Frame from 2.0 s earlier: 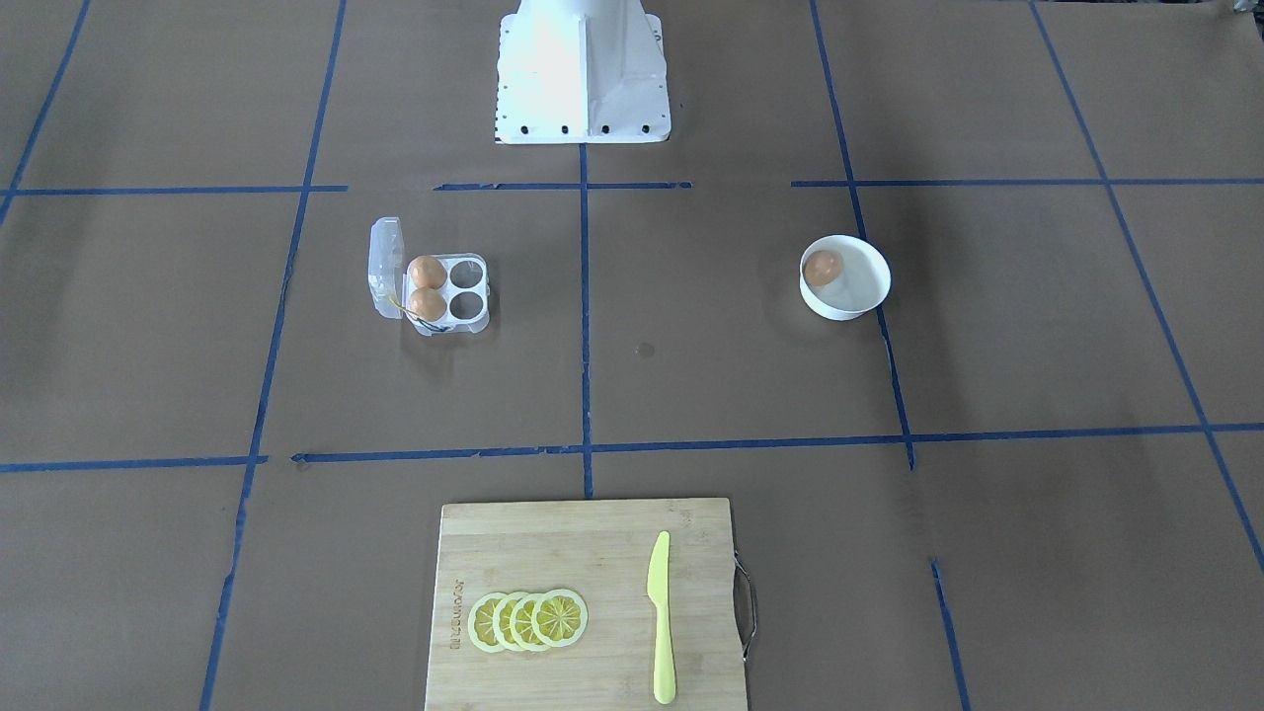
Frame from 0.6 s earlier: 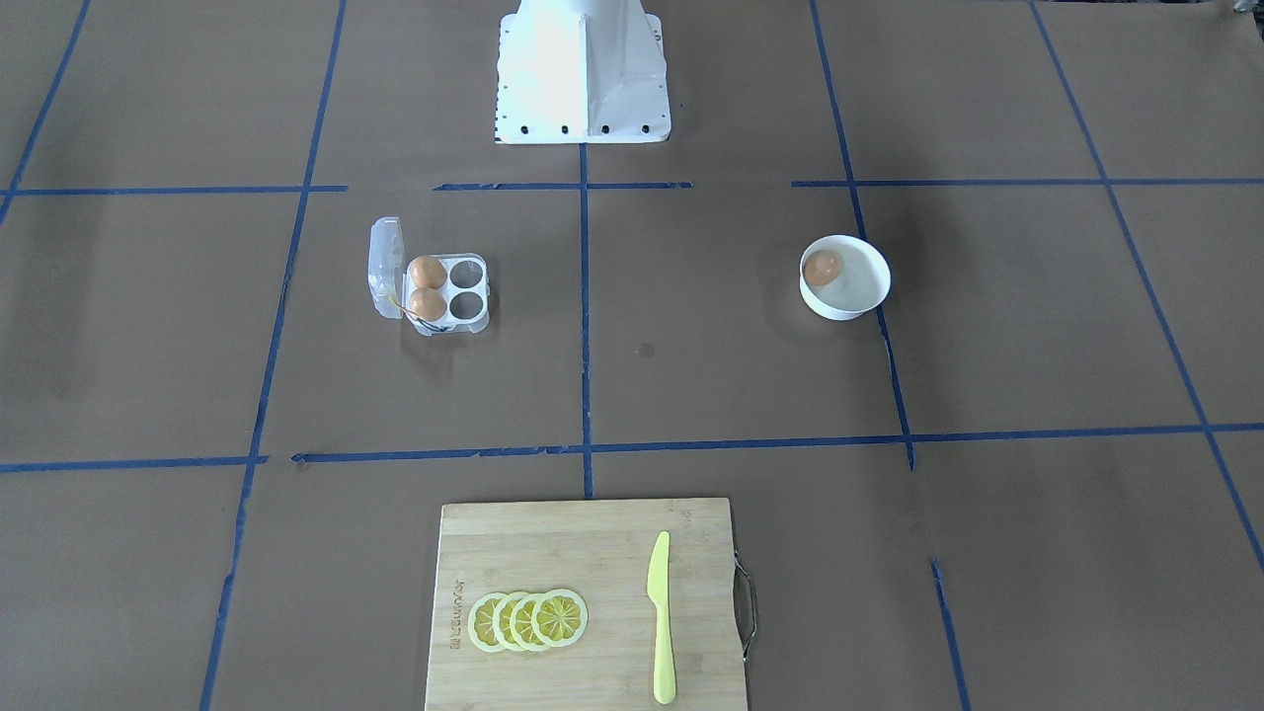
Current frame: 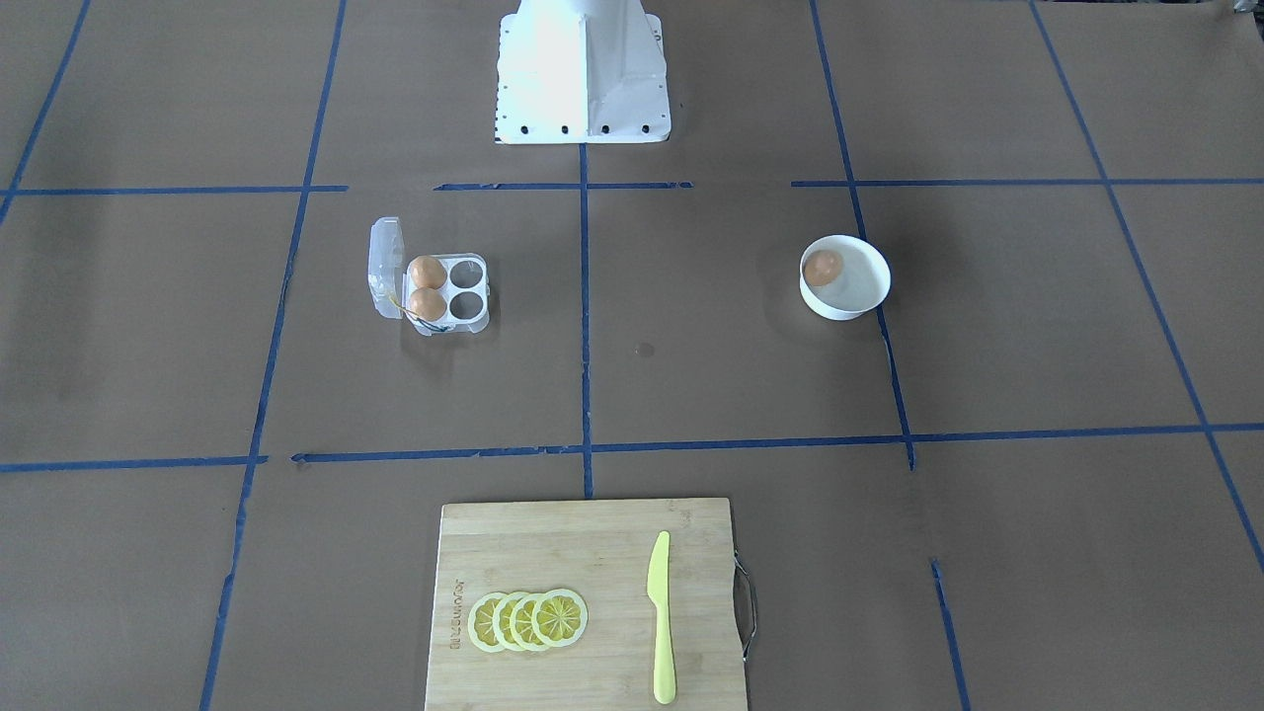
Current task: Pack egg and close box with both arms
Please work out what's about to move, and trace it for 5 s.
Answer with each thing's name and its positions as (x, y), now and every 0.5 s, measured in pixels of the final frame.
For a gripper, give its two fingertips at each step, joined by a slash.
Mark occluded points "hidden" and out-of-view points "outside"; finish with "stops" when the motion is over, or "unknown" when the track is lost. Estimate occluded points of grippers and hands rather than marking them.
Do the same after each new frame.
robot's left gripper: outside outside outside outside/(1226, 273) (1162, 346)/(1081, 307) (1032, 328)/(957, 302) (917, 300)/(864, 277) (880, 287)/(837, 267) (868, 283)/(827, 263) (859, 285)/(819, 264) (853, 288)/(813, 267)

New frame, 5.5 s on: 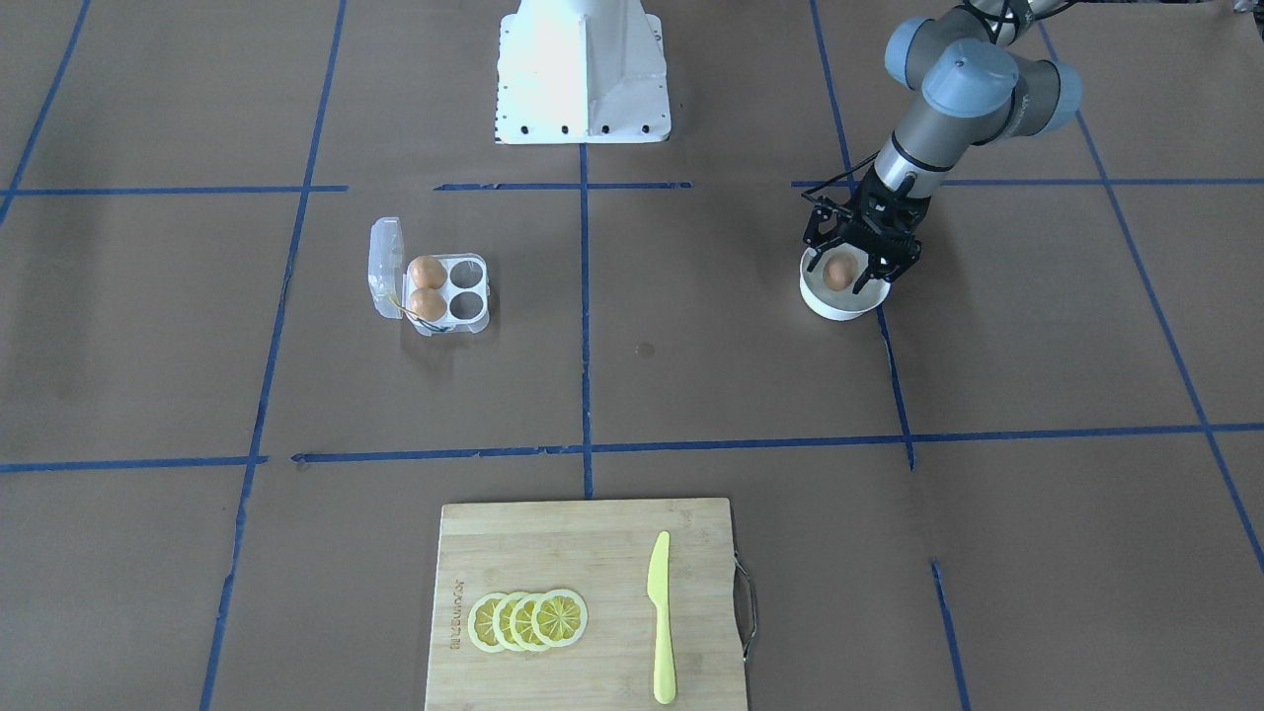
brown egg: (839, 273) (842, 273) (844, 272) (845, 270) (843, 269) (819, 267) (772, 265) (693, 257) (605, 249) (521, 252) (478, 258)
robot's left gripper: (853, 290)/(813, 269) (857, 288)/(814, 267) (855, 287)/(816, 268) (860, 285)/(824, 268) (855, 283)/(825, 268) (848, 280)/(818, 263) (797, 284)/(767, 261) (693, 271)/(666, 239) (611, 274)/(585, 243) (526, 278)/(508, 249) (471, 281)/(456, 252)

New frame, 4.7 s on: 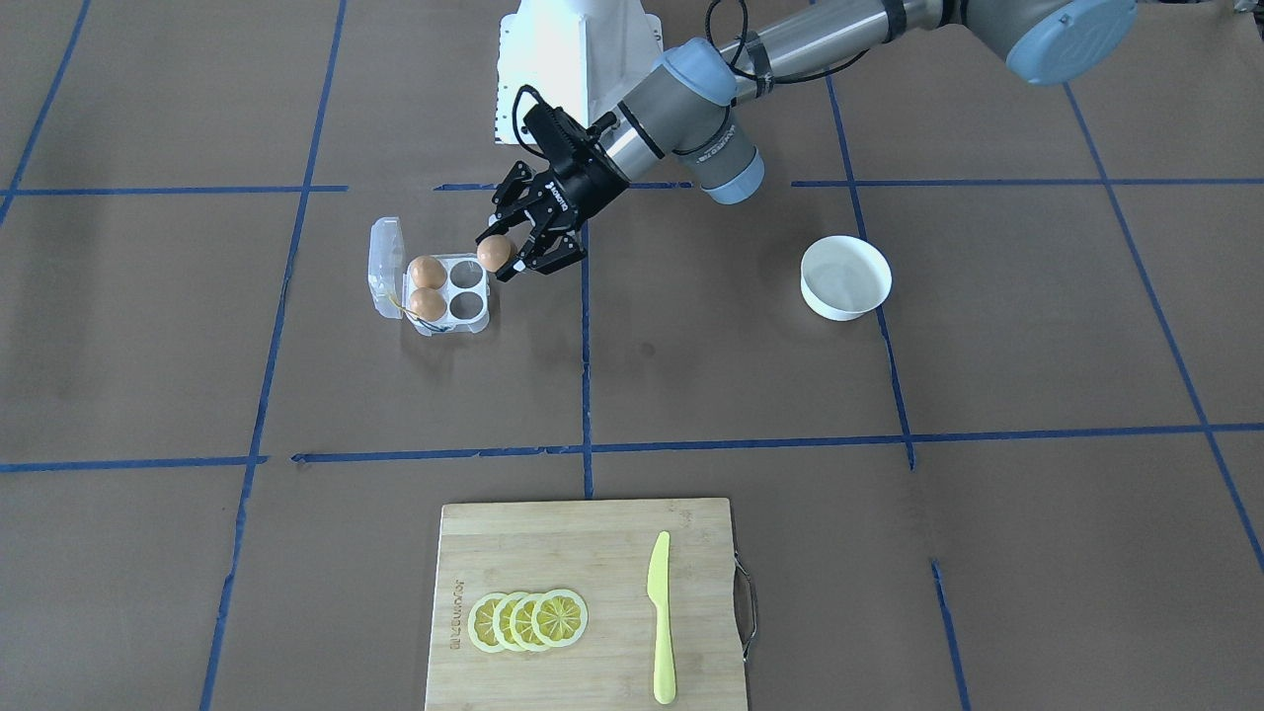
brown egg: (494, 253) (470, 260) (454, 264) (453, 262) (453, 261) (459, 264) stops
robot's left gripper: (500, 276)/(482, 247) (465, 286)/(449, 257) (458, 287)/(444, 259) (457, 284)/(443, 256) (456, 282)/(442, 255) (458, 283)/(442, 250) (457, 282)/(439, 246) (459, 277)/(438, 232) (555, 283)/(509, 224) (801, 338)/(726, 292) (1112, 376)/(1016, 358)

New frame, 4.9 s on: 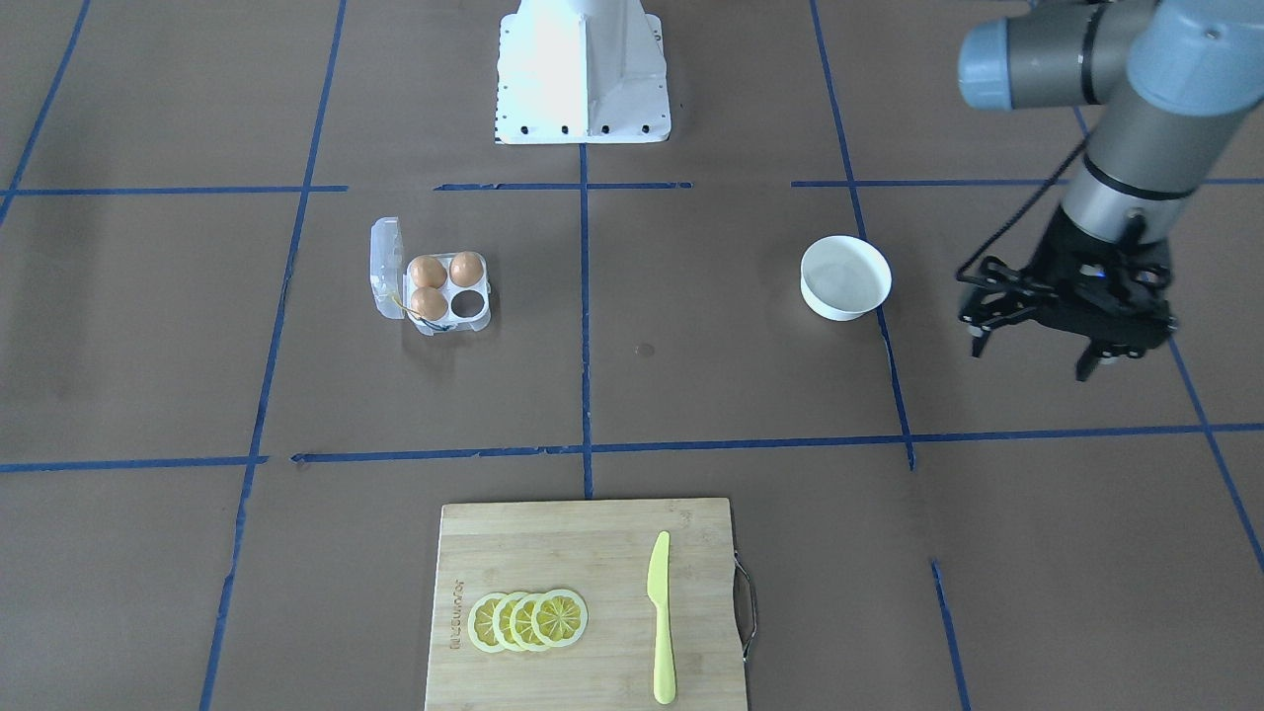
robot's left gripper: (1081, 373)/(986, 351) outside/(1226, 344) outside outside stops
robot's right gripper: outside outside outside (1, 237)/outside (219, 252)/(146, 265) (331, 255)/(285, 260) (405, 258)/(405, 258) (339, 286)/(337, 286) (261, 306)/(202, 307) (37, 301)/outside outside

